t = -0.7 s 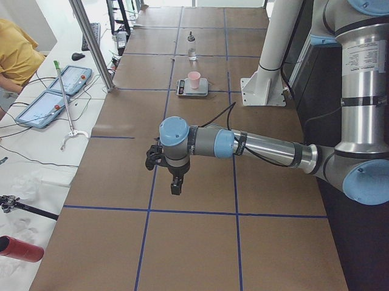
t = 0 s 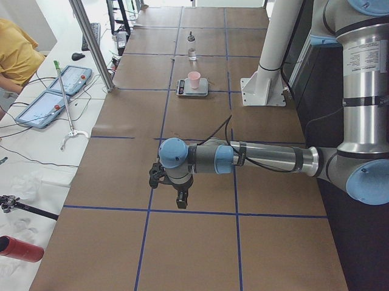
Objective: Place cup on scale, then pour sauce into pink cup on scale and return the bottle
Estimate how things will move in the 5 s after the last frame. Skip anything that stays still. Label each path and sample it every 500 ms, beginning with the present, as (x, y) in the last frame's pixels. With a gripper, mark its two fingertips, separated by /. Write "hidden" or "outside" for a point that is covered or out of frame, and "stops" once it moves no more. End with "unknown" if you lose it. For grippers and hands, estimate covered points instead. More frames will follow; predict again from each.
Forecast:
robot's left gripper: (185, 203)/(188, 182) (181, 207)/(185, 186) (180, 207)/(186, 187) (180, 207)/(186, 187) (181, 204)/(187, 184) (178, 205)/(185, 184) (173, 201)/(181, 181) (177, 207)/(184, 186) (177, 211)/(183, 189) (175, 209)/(179, 187) (174, 208)/(178, 186)

